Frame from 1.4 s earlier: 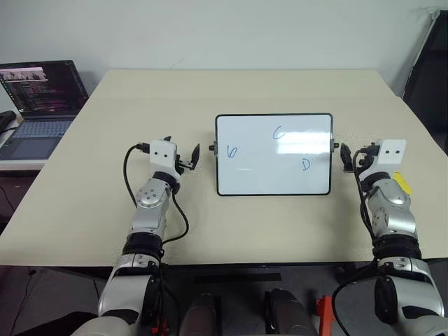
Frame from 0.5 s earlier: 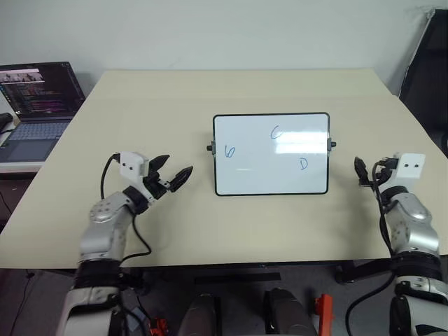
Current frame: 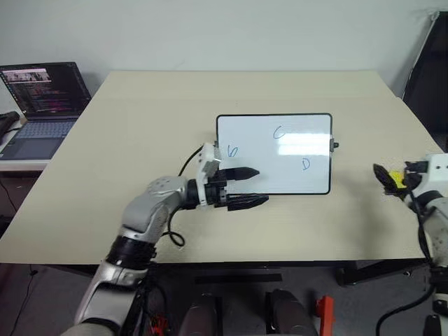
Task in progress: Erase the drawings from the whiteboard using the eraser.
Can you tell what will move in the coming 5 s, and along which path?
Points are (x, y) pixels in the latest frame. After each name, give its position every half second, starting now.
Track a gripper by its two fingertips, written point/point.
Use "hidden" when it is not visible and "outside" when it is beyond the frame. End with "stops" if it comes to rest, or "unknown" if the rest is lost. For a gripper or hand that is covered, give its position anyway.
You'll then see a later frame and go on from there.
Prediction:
yellow and black eraser: (399, 183) (398, 181) (397, 179) (384, 174) (328, 153) (272, 132) (243, 131) (233, 139) (225, 174) (272, 151) (346, 169)
left gripper: (260, 172)/(269, 197) (274, 178)/(283, 204) (288, 183)/(298, 210) (289, 184)/(299, 212) (251, 175)/(264, 201) (214, 166)/(228, 189) (199, 167)/(217, 189) (201, 167)/(219, 188) (201, 166)/(218, 188) (204, 157)/(221, 183) (201, 150)/(215, 177)
right gripper: (373, 164)/(405, 166) (380, 170)/(404, 170) (388, 176)/(404, 175) (380, 176)/(392, 173) (325, 157)/(336, 151) (270, 138)/(281, 128) (241, 137)/(250, 127) (231, 145)/(240, 134) (225, 179)/(230, 167) (270, 160)/(279, 146) (344, 178)/(353, 164)

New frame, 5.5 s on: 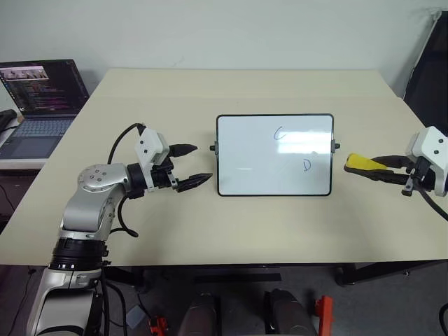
yellow and black eraser: (365, 165) (361, 162) (351, 160) (338, 125) (313, 123) (290, 126) (259, 158) (315, 171) (361, 171) (367, 157) (332, 140)
left gripper: (198, 148)/(213, 174) (203, 136)/(218, 165) (210, 134)/(225, 162) (207, 139)/(221, 168) (208, 144)/(222, 173) (207, 147)/(220, 176) (206, 147)/(220, 176) (201, 146)/(215, 174) (194, 149)/(208, 178) stops
right gripper: (363, 173)/(371, 159) (359, 170)/(367, 156) (349, 169)/(357, 155) (337, 135)/(347, 120) (312, 132)/(321, 120) (289, 134)/(299, 124) (257, 164)/(267, 155) (314, 179)/(322, 166) (360, 179)/(367, 165) (365, 166)/(373, 152) (331, 149)/(340, 136)

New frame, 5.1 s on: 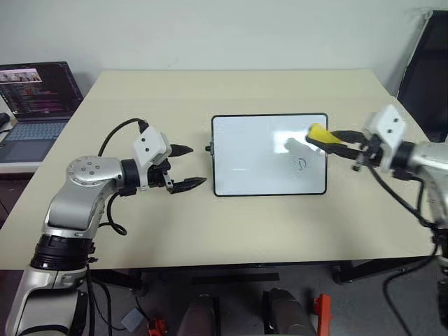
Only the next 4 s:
yellow and black eraser: (323, 136) (328, 142) (301, 177) (309, 159) (311, 159) (387, 165) (403, 179) (406, 185) (412, 192)
left gripper: (194, 150)/(207, 178) (195, 150)/(209, 178) (196, 149)/(209, 178) (197, 148)/(210, 177) (198, 148)/(212, 177) (245, 156)/(256, 189) (283, 174)/(291, 210) (244, 156)/(259, 183) (171, 122)/(199, 132)
right gripper: (322, 146)/(331, 132) (326, 149)/(336, 139) (299, 184)/(307, 174) (308, 166)/(317, 157) (310, 166)/(319, 157) (387, 171)/(397, 166) (403, 183)/(414, 180) (383, 174)/(401, 173) (351, 157)/(380, 157)

